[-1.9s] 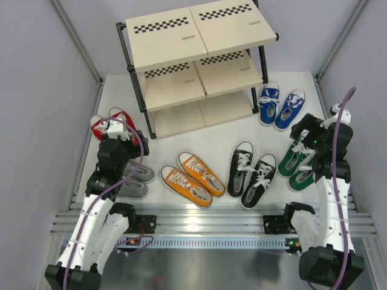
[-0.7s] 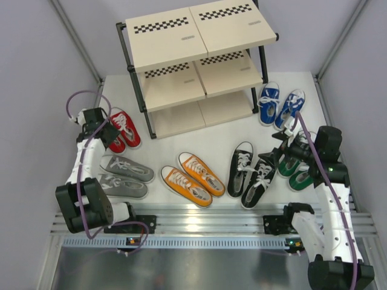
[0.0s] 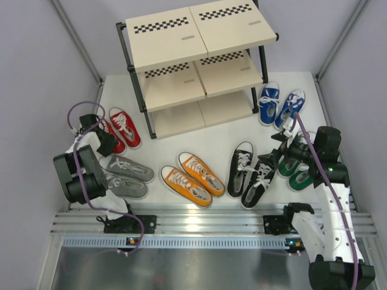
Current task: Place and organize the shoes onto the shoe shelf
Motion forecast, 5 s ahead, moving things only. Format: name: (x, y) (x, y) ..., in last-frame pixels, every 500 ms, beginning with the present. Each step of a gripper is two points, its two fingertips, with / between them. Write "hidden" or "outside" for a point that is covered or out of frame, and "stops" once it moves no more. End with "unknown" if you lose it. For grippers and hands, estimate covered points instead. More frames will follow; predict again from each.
red sneaker: (108, 135) (109, 130) (112, 128) (122, 134) (147, 145) (167, 149) (175, 133) (176, 119) (174, 113) stops
robot's left gripper: (111, 152)/(116, 145) (112, 146)/(112, 146) (108, 133)/(108, 133) (130, 153)/(130, 153) (150, 165)/(150, 165) (164, 172)/(164, 172) (171, 150)/(171, 150) (172, 133)/(172, 133) (169, 127)/(169, 127) (166, 124)/(166, 124) (161, 124)/(168, 121)

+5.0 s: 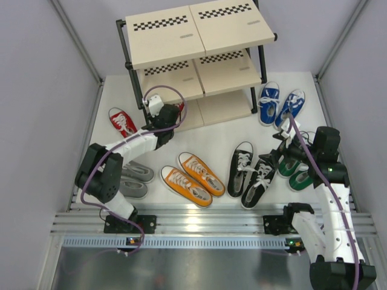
red sneaker: (174, 111) (174, 112) (174, 112) (174, 111) (174, 111) (174, 111) (173, 112) (171, 114) (166, 116) (164, 115) (165, 112)
robot's left gripper: (161, 124)/(168, 121) (162, 125)/(171, 122) (161, 139)/(169, 140) (165, 132)/(173, 133) (159, 129)/(174, 131) (155, 123)/(171, 126) (157, 124)/(169, 126) (165, 125)/(165, 125) (161, 128)/(161, 128) (166, 127)/(167, 127) (168, 125)/(170, 124)

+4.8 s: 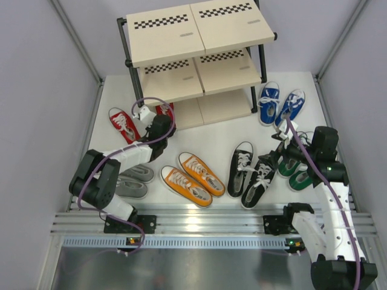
red sneaker: (125, 127) (125, 127) (125, 127) (125, 127) (125, 127) (120, 125) (129, 119) (160, 124) (209, 141) (241, 148) (246, 150)
robot's left gripper: (169, 125)/(169, 125) (167, 125)/(175, 119) (162, 125)/(174, 120) (124, 142)/(130, 132) (125, 141)/(129, 133) (126, 138)/(126, 138) (124, 134)/(124, 134) (158, 139)/(158, 139) (196, 153)/(196, 153) (230, 160)/(230, 160) (239, 161)/(239, 161)
robot's right gripper: (259, 156)/(271, 136) (259, 157)/(271, 137) (259, 156)/(271, 137) (259, 156)/(271, 137) (259, 157)/(271, 137) (259, 157)/(271, 137) (258, 160)/(269, 140) (260, 160)/(269, 136) (256, 156)/(264, 134) (255, 140)/(269, 137) (252, 137)/(255, 136)

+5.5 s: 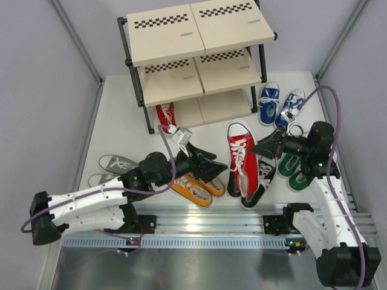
red sneaker: (244, 159) (241, 170) (236, 176) (228, 169) (221, 159) (220, 157) (220, 157) (220, 153) (212, 138) (200, 125) (194, 121)
robot's left gripper: (217, 156)/(227, 166) (220, 158)/(230, 171) (231, 159)/(233, 162) (210, 155)/(214, 156) (206, 151)/(210, 150) (204, 150)/(208, 149) (202, 150)/(206, 149) (183, 150)/(195, 149) (154, 152)/(168, 153) (143, 154)/(157, 157) (140, 156)/(154, 159)
robot's right gripper: (249, 148)/(250, 146) (244, 162)/(244, 159) (242, 166)/(242, 162) (245, 160)/(253, 140) (242, 174)/(248, 155) (237, 173)/(242, 156) (236, 160)/(236, 159) (237, 152)/(238, 152) (230, 139)/(230, 138) (215, 129)/(215, 128) (207, 122)/(207, 122)

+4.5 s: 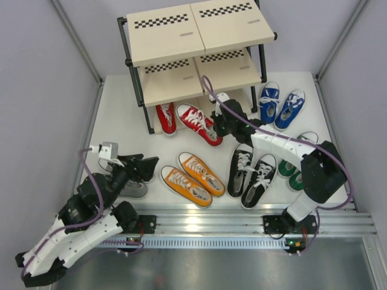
red sneaker: (200, 124) (194, 120) (189, 118) (189, 119) (189, 118) (187, 117) (185, 115) stops
robot's right gripper: (214, 128)/(214, 128) (206, 122)/(207, 122) (197, 117)/(201, 116) (193, 130)/(205, 115) (206, 155)/(206, 140) (199, 141)/(201, 132) (196, 135)/(198, 131) (192, 130)/(194, 122) (197, 143)/(193, 130) (190, 137)/(186, 125) (188, 134)/(186, 128)

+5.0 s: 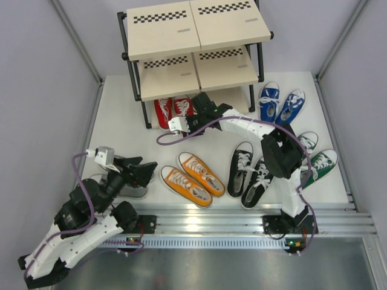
red sneaker: (184, 114) (185, 112) (185, 110) (184, 108) (183, 108) stops
robot's left gripper: (142, 157)/(156, 162) (142, 157)/(156, 162) (142, 157)/(156, 162) (142, 157)/(156, 162) (141, 157)/(155, 162) (141, 157)/(155, 162) (141, 157)/(155, 162) (141, 157)/(155, 162) (141, 157)/(156, 162) (171, 175)/(183, 174) (183, 194)/(193, 189)
robot's right gripper: (188, 135)/(186, 128) (186, 133)/(186, 132) (186, 127)/(186, 127) (184, 123)/(184, 122) (182, 122)/(182, 121) (180, 122)/(180, 122) (178, 124)/(176, 119) (179, 124)/(175, 112) (197, 144)/(195, 128) (239, 162)/(242, 148) (242, 161)/(246, 146)

